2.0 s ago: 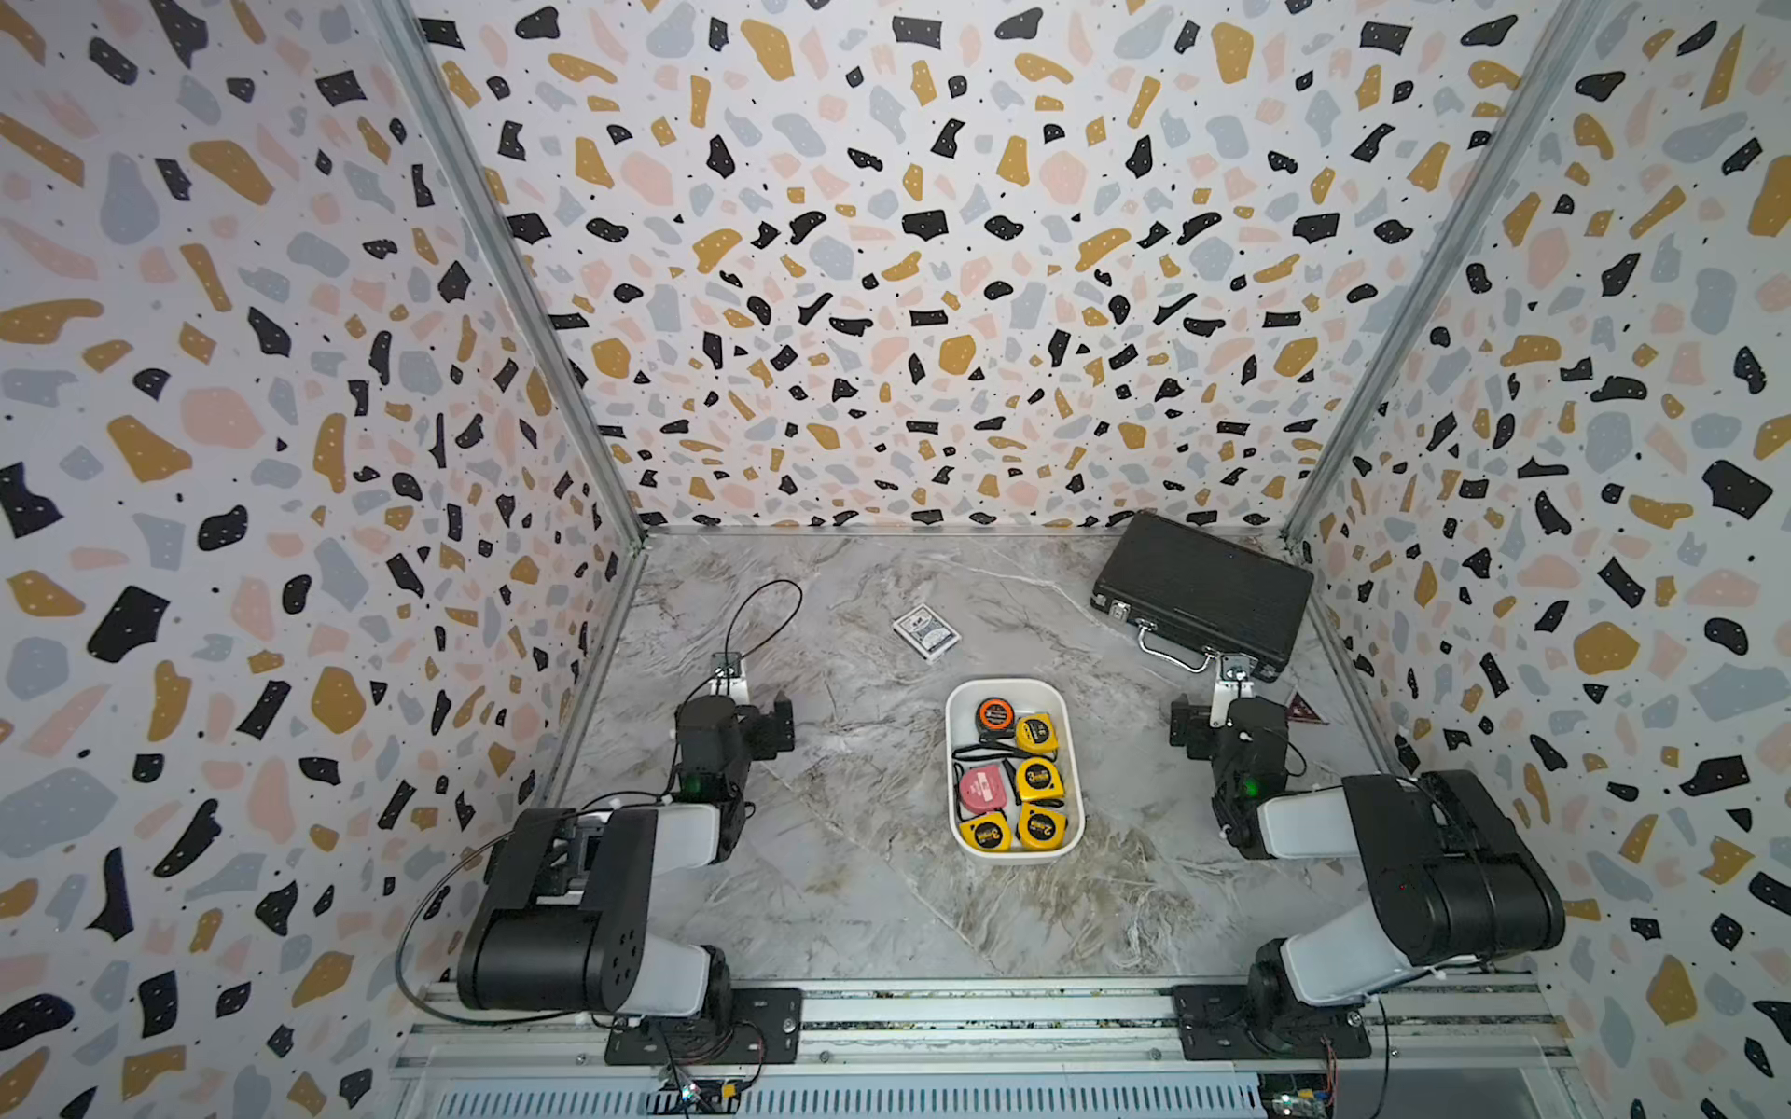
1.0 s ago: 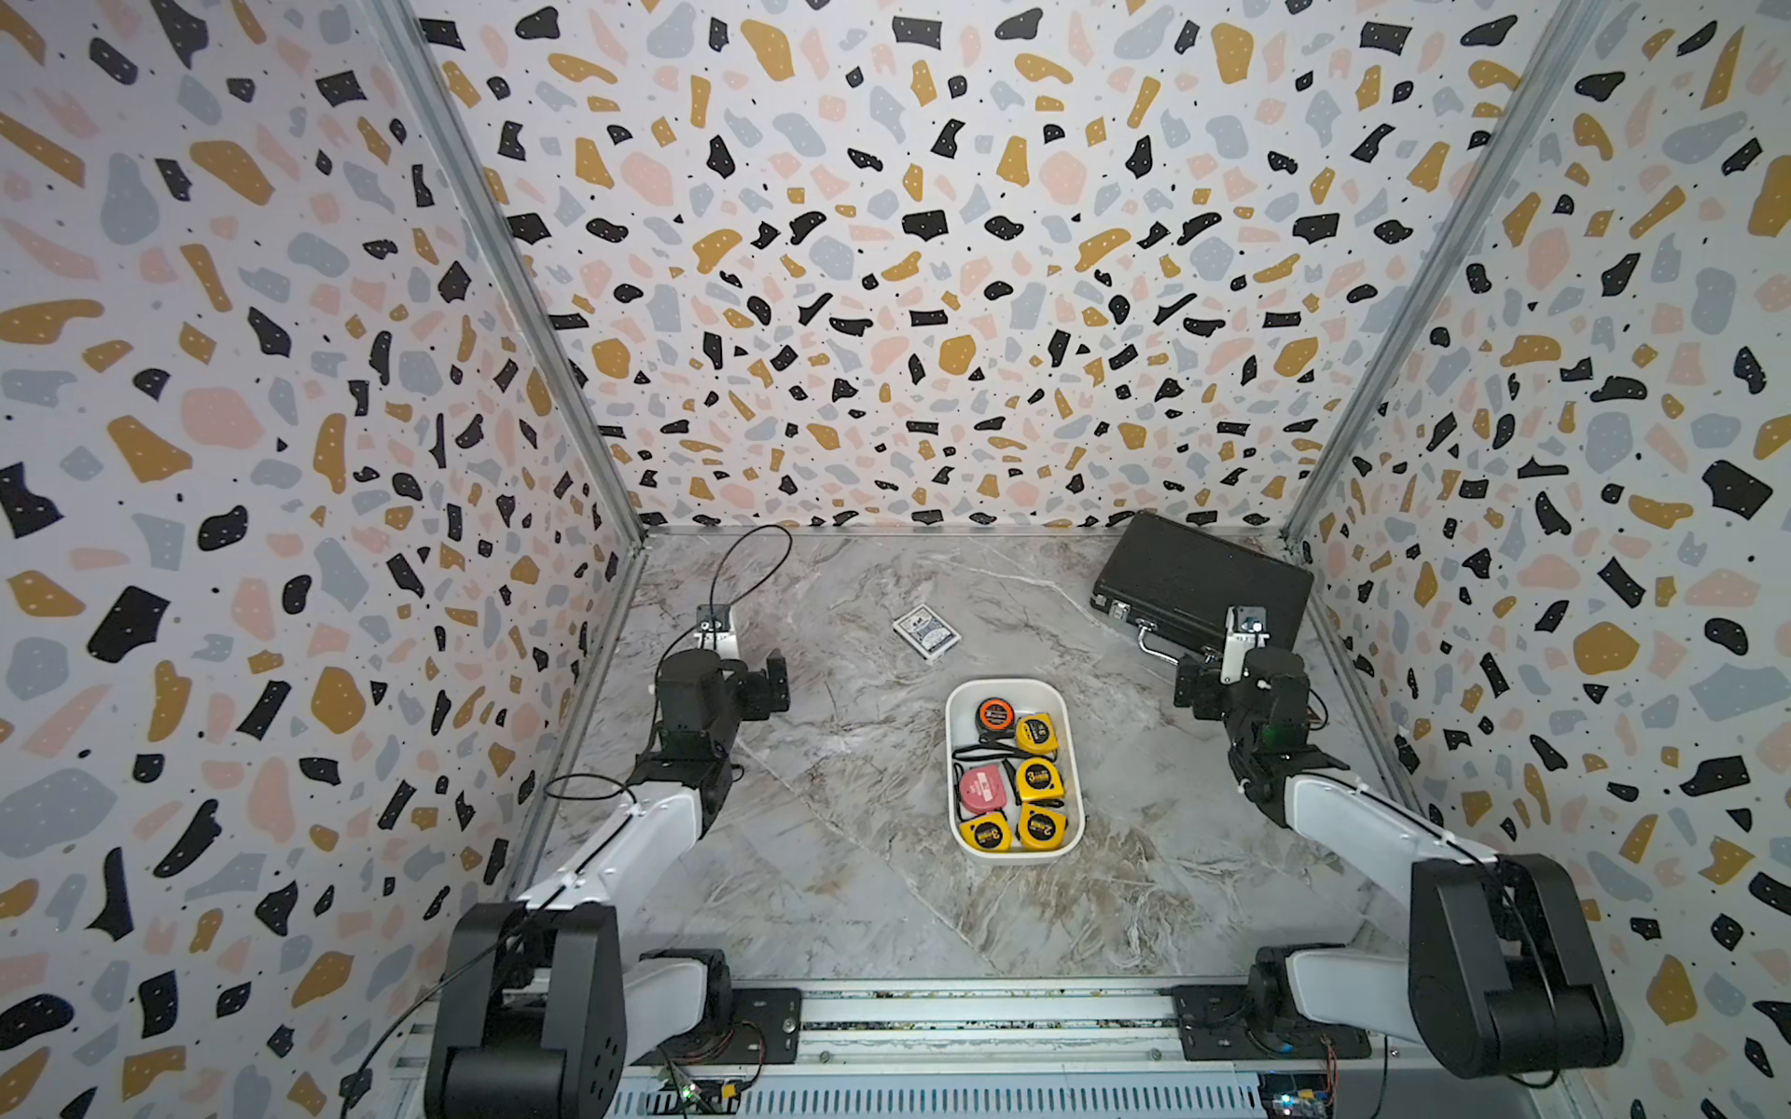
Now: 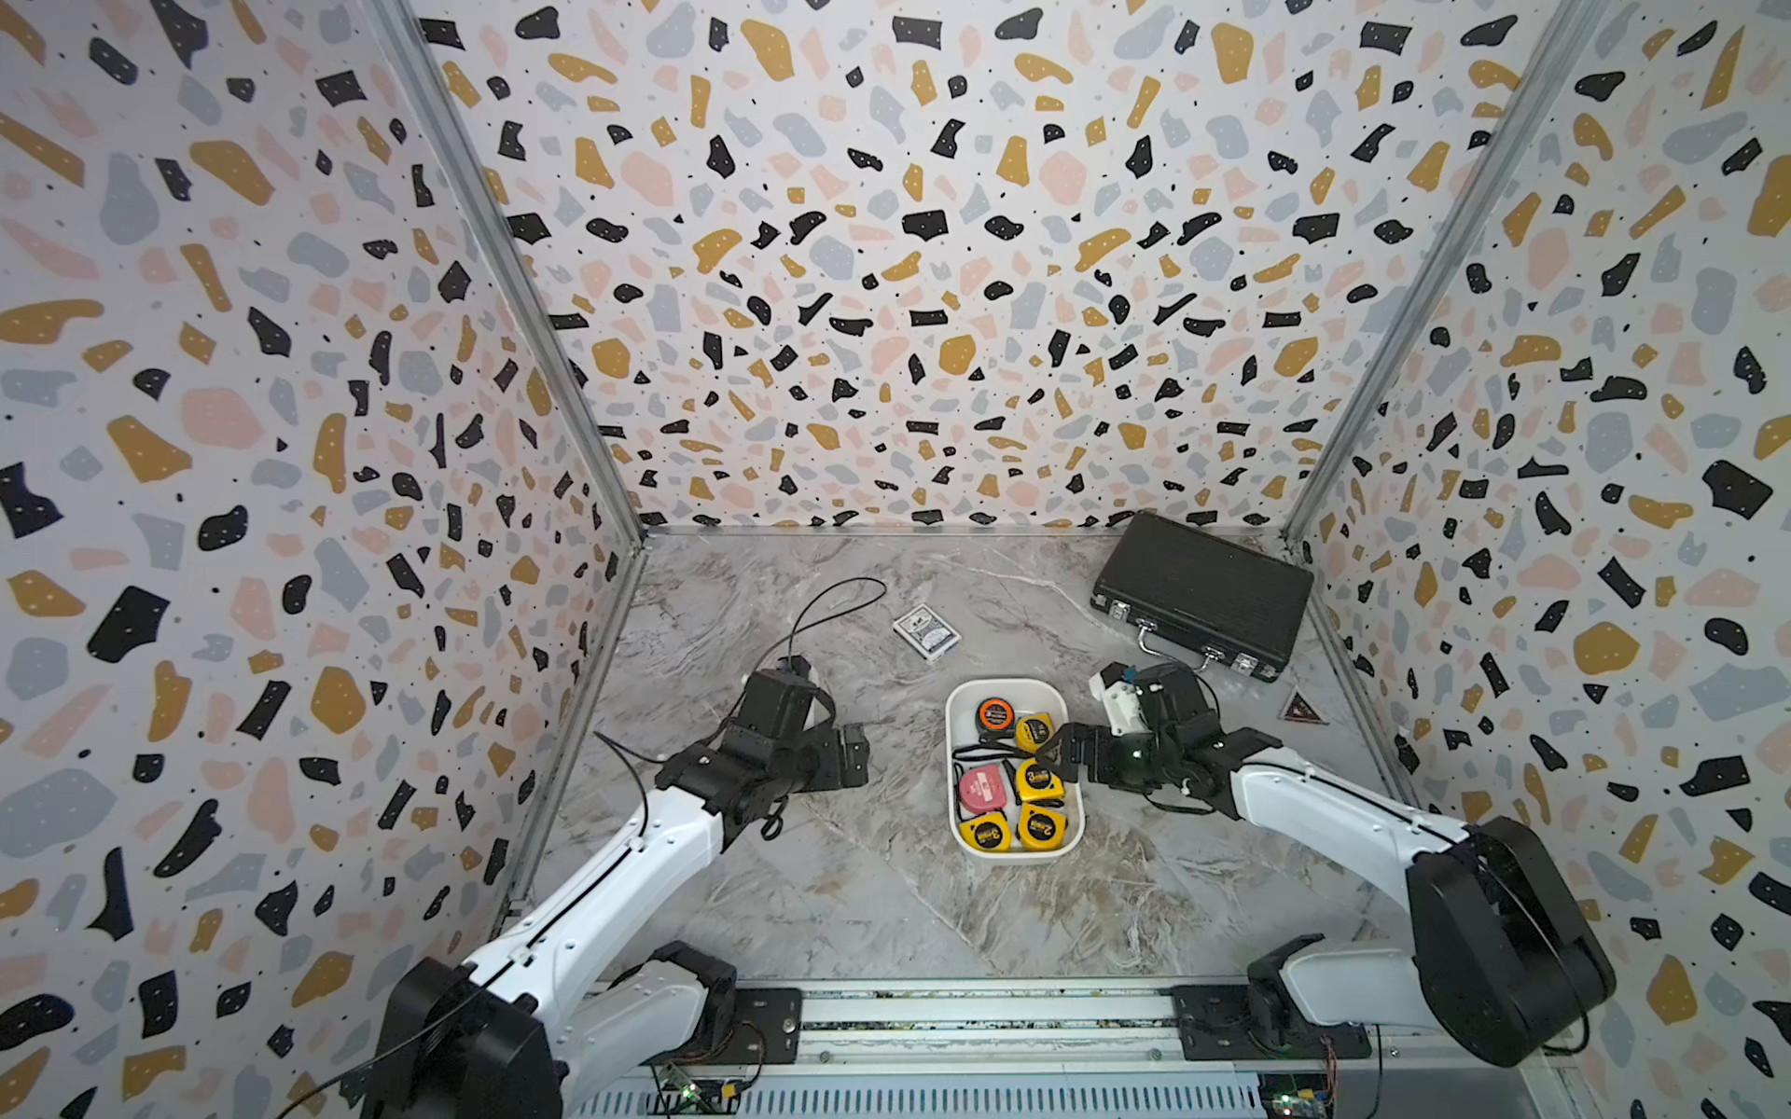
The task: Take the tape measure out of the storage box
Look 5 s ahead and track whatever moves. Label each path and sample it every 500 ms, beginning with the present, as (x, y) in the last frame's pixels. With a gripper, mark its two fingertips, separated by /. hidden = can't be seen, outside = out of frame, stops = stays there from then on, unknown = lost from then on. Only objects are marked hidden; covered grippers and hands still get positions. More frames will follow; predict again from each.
white storage box: (1013, 767) (979, 767) (974, 767) (937, 764) (920, 761) stops
pink tape measure: (982, 792) (951, 789) (946, 789) (911, 784) (895, 779) stops
yellow tape measure: (1035, 781) (1005, 775) (996, 769) (966, 774) (951, 775) stops
orange and black tape measure: (996, 716) (954, 716) (943, 716) (931, 711) (925, 708) (923, 708) hidden hidden hidden hidden hidden
yellow tape measure: (1035, 733) (996, 727) (988, 727) (969, 730) stops
yellow tape measure: (985, 831) (957, 831) (954, 831) (908, 826) (885, 821) stops
yellow tape measure: (1041, 825) (1010, 820) (1005, 817) (963, 822) (941, 822) stops
left gripper: (865, 781)/(862, 727) (926, 800)/(926, 753) (926, 786)/(932, 755) (882, 777)/(892, 762) (878, 766)/(907, 753) (878, 785)/(923, 771) stops
right gripper: (1052, 775)/(1055, 730) (1005, 758)/(1007, 716) (996, 741)/(1002, 702) (994, 741)/(1004, 709) (996, 744)/(1007, 713) (1006, 760)/(1020, 726) stops

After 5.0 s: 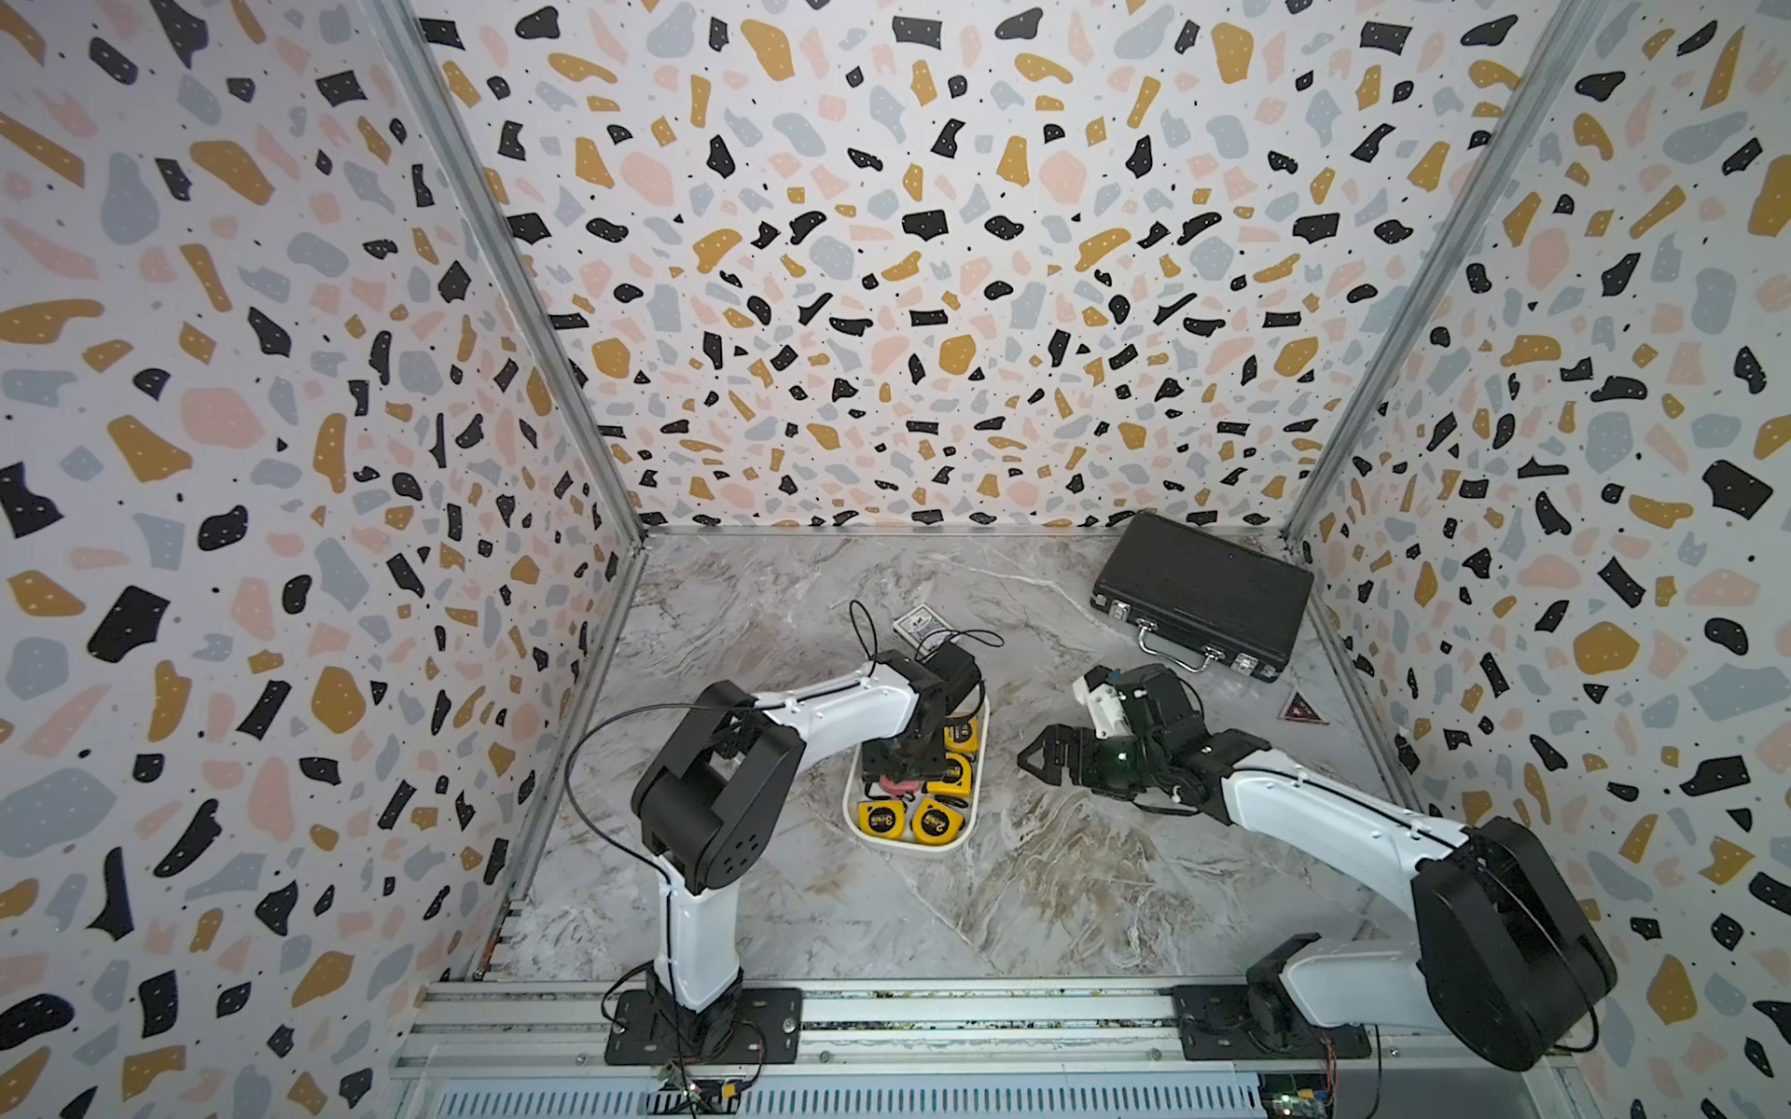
pink tape measure: (895, 781) (901, 761) hidden (1010, 716) (1035, 707) (1056, 712) (1070, 718) (1106, 730) (1116, 752) (1114, 764) (1114, 769)
left gripper: (870, 778)/(921, 783) (876, 761)/(926, 764) (895, 741)/(942, 732) (971, 735)/(1007, 711) (1025, 724)/(1056, 693) (1040, 727)/(1070, 693) (1043, 730)/(1079, 689) (976, 737)/(1014, 706) (935, 756)/(980, 742) (928, 772)/(975, 758) (926, 781)/(977, 770)
right gripper: (1019, 767)/(1030, 736) (1019, 767)/(1030, 736) (1025, 753)/(1038, 730) (1038, 755)/(1038, 726) (1046, 748)/(1041, 720) (1056, 742)/(1053, 712) (1065, 736)/(1065, 708) (1098, 745)/(1109, 719) (1108, 765)/(1122, 739) stops

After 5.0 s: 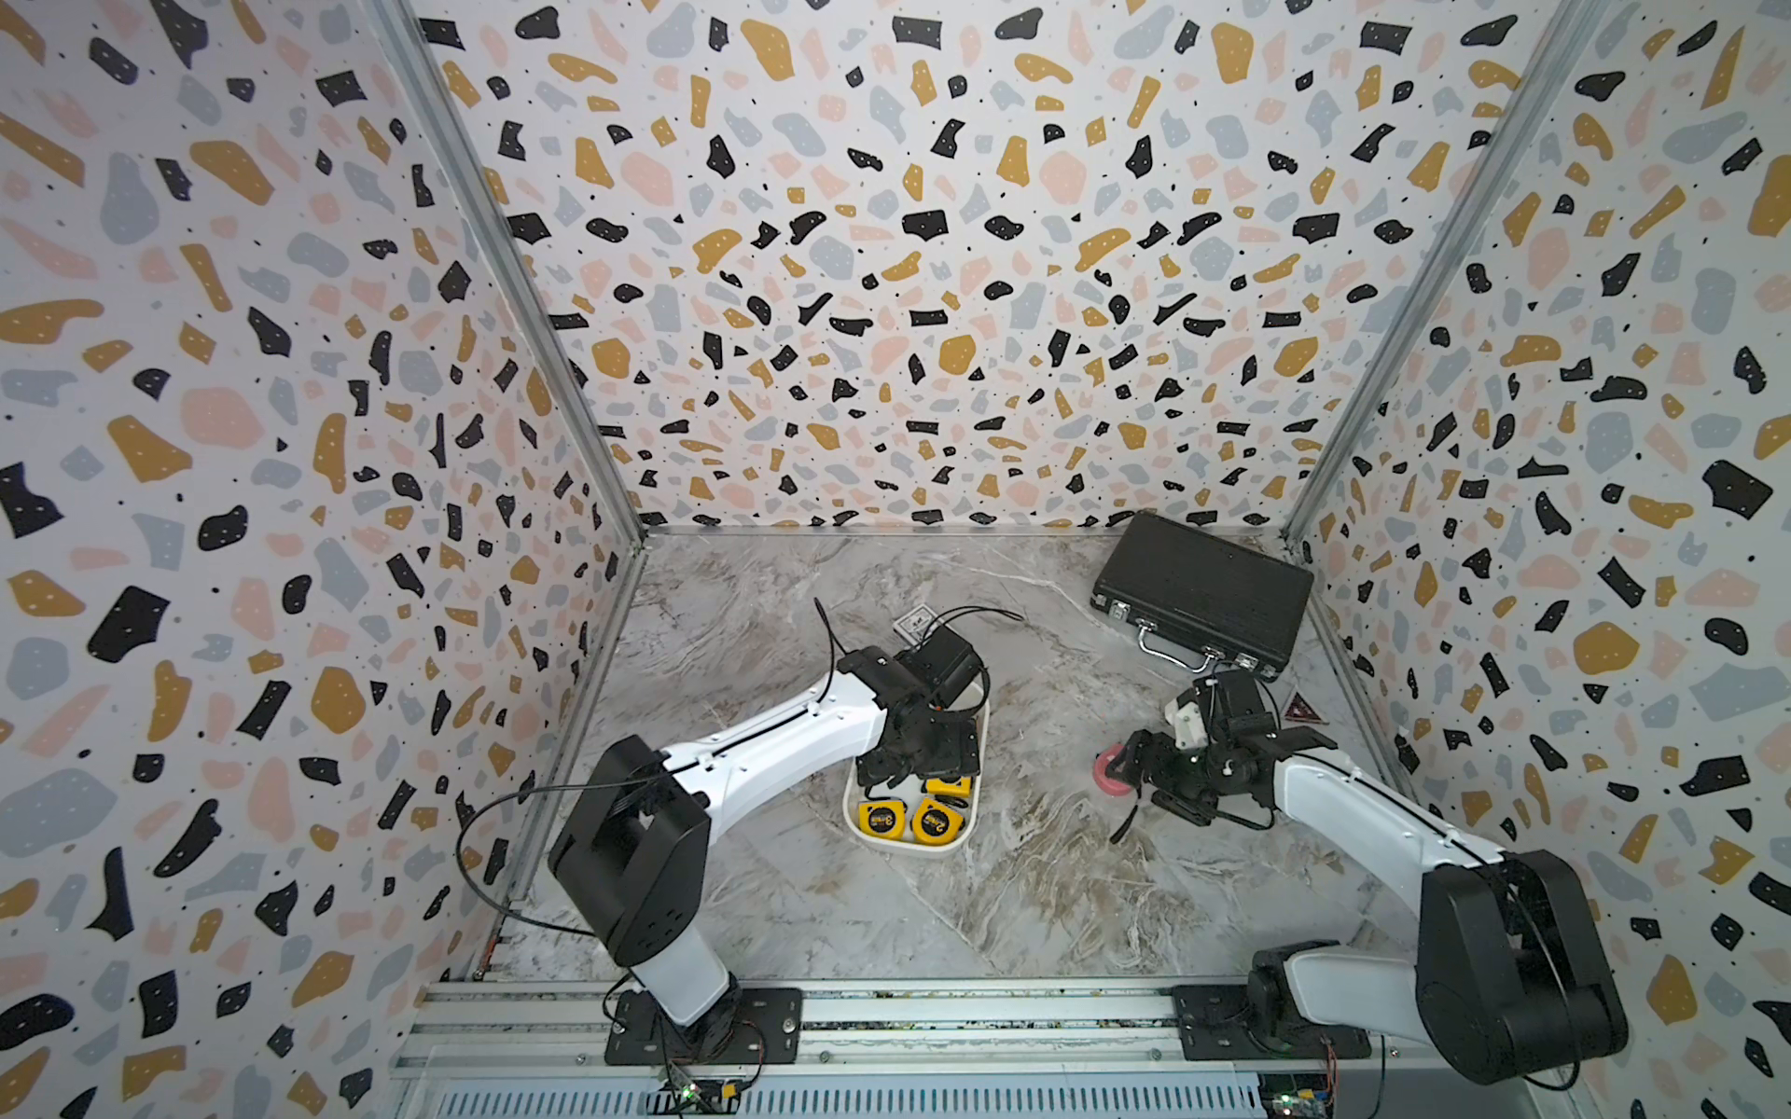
yellow tape measure: (949, 775) (949, 775) (953, 775) (954, 775) (952, 775) (951, 775) (947, 759) (977, 716) (1035, 708) (1079, 723) (1094, 732)
left gripper: (926, 781)/(977, 769) (926, 781)/(981, 776) (930, 778)/(986, 776) (932, 778)/(988, 773) (932, 778)/(984, 774) (929, 778)/(979, 775) (925, 762)/(977, 757) (960, 727)/(1007, 709) (1019, 722)/(1060, 696) (1064, 733)/(1103, 699) (1077, 741)/(1116, 702)
right gripper: (1108, 778)/(1125, 744) (1115, 776)/(1129, 740) (1115, 771)/(1130, 736) (1112, 763)/(1128, 731) (1109, 759)/(1126, 728) (1105, 755)/(1125, 725) (1103, 753)/(1123, 725) (1092, 753)/(1110, 727) (1095, 759)/(1093, 727) (1099, 753)/(1097, 719) (1102, 747)/(1105, 719)

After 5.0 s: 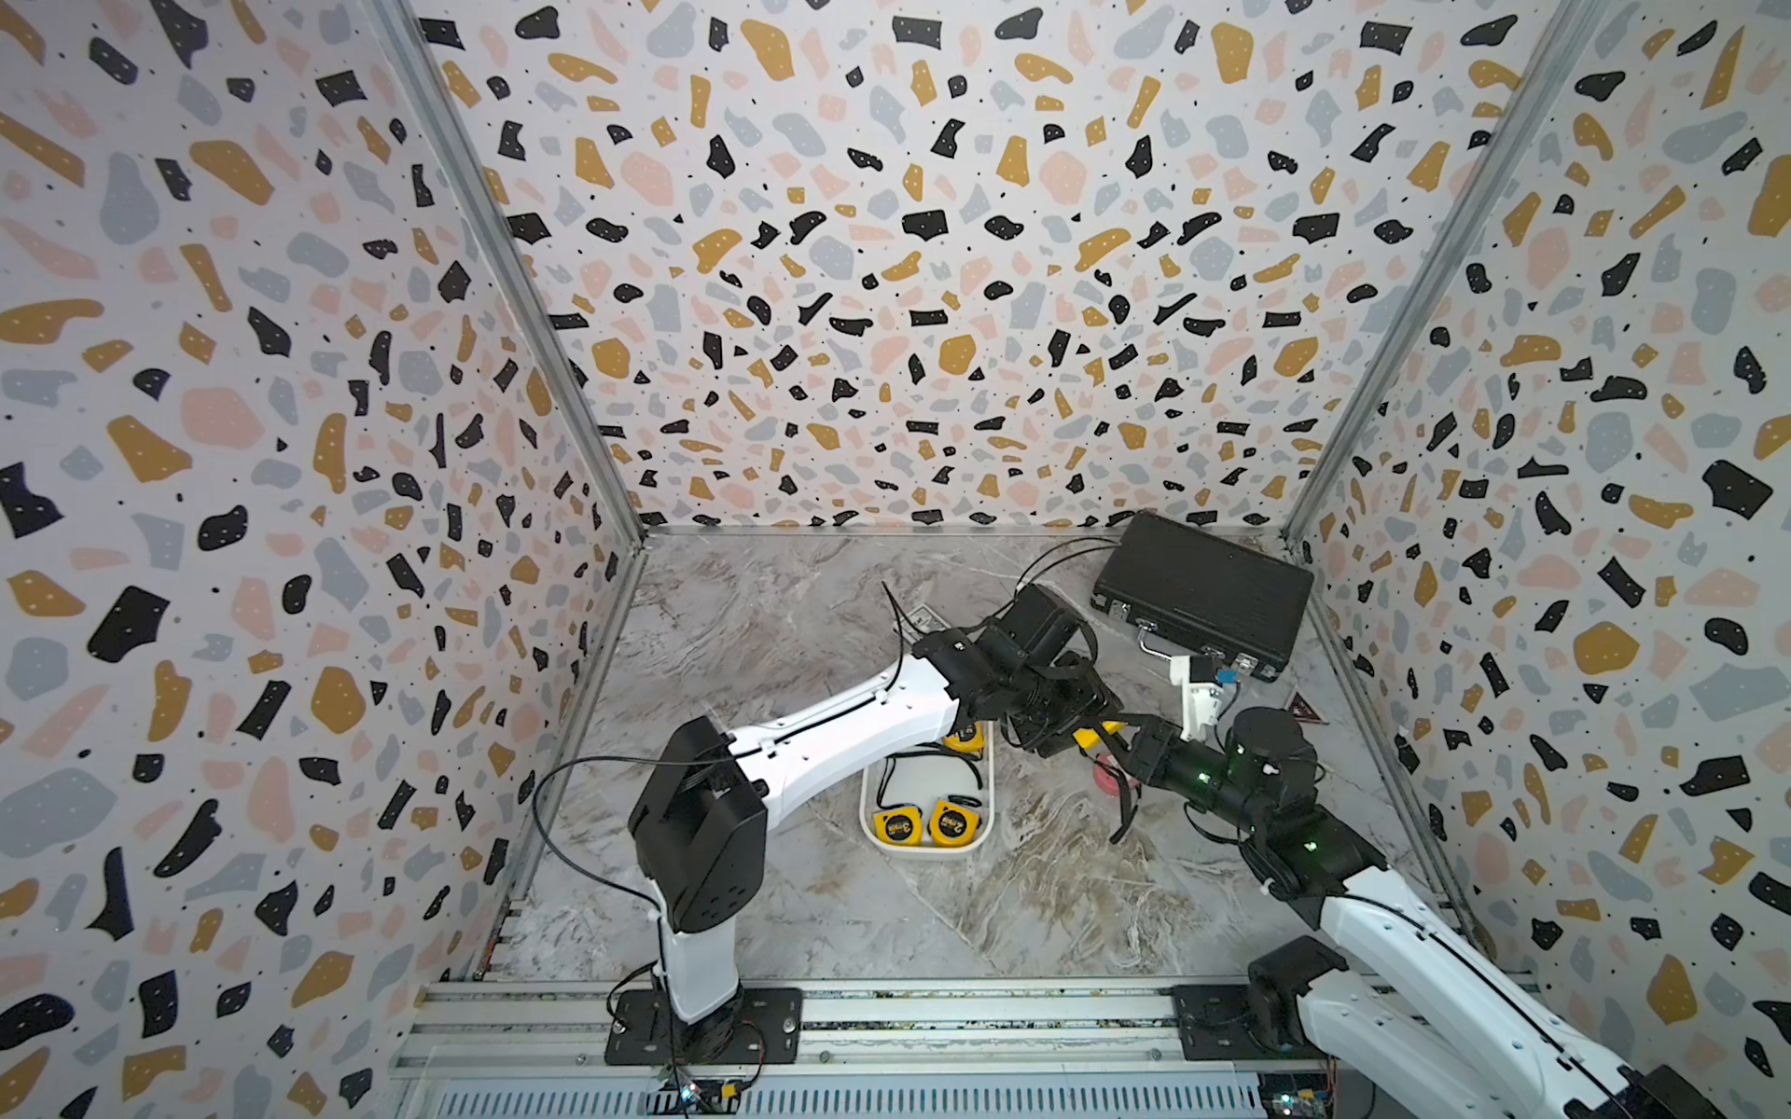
yellow tape measure: (1094, 733) (1077, 750) (1052, 797) (1045, 814) stops
left gripper: (1077, 741)/(1117, 702) (1019, 716)/(1063, 683) (971, 719)/(1016, 697) (955, 731)/(1002, 708) (935, 733)/(985, 713) (926, 725)/(982, 716) (904, 716)/(960, 713) (898, 719)/(957, 716) stops
right gripper: (1103, 747)/(1105, 719) (1083, 764)/(1089, 739) (1058, 806)/(1066, 781) (1051, 820)/(1059, 794) (1049, 820)/(1063, 789) (1055, 811)/(1069, 781) (1052, 806)/(1069, 772) (1052, 806)/(1069, 772) (1049, 803)/(1066, 772) stops

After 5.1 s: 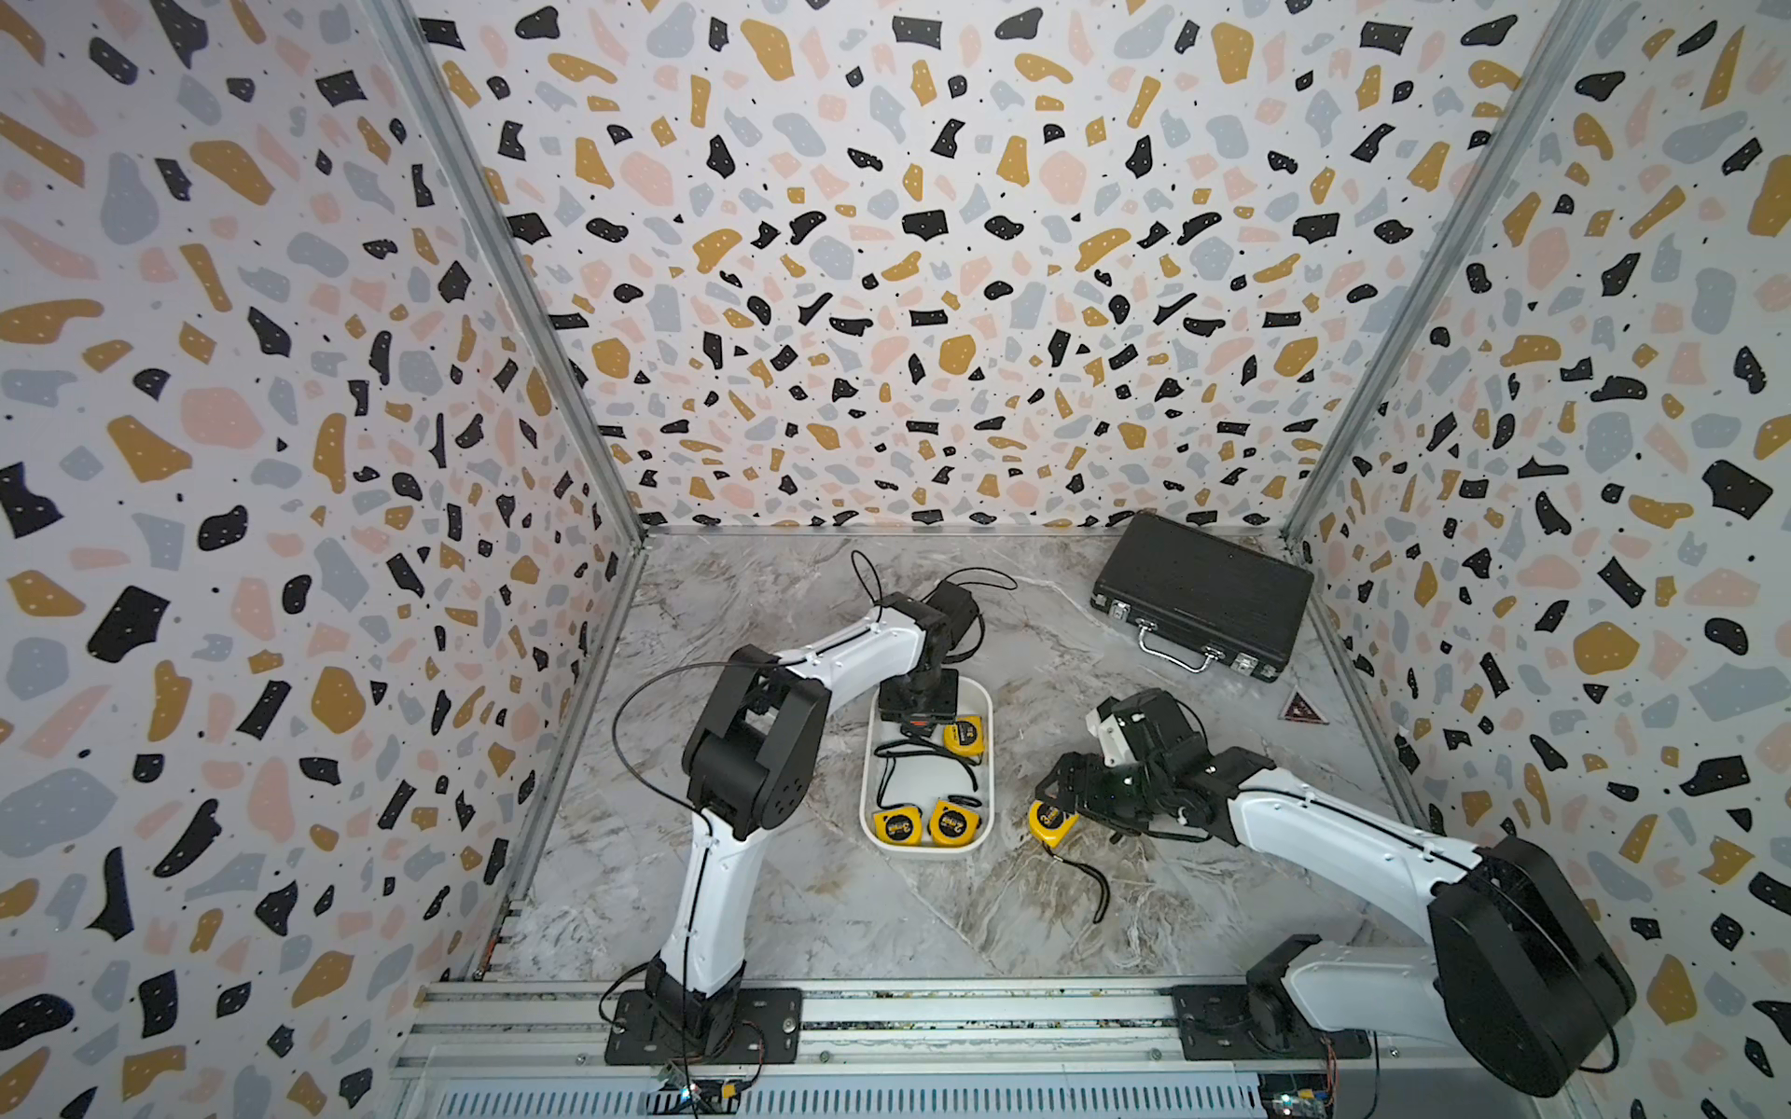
orange and black tape measure: (918, 719) (912, 705) hidden hidden (1058, 719) (1077, 727) (1072, 725) (1043, 715) (1036, 725) (1030, 736) (1029, 738)
left gripper: (895, 719)/(943, 719) (890, 713)/(937, 711) (921, 722)/(968, 699) (985, 725)/(1021, 691) (1047, 733)/(1080, 702) (1063, 741)/(1094, 708) (1052, 739)/(1094, 694) (973, 729)/(1012, 690) (966, 739)/(1006, 703) (960, 750)/(999, 716) (960, 750)/(999, 716)
right gripper: (1038, 794)/(1055, 764) (1033, 789)/(1049, 758) (1030, 761)/(1049, 736) (1063, 764)/(1047, 725) (1072, 761)/(1058, 722) (1083, 753)/(1075, 725) (1072, 747)/(1069, 719) (1040, 734)/(1054, 709) (1035, 743)/(1049, 717) (1030, 753)/(1044, 725) (1035, 759)/(1047, 725)

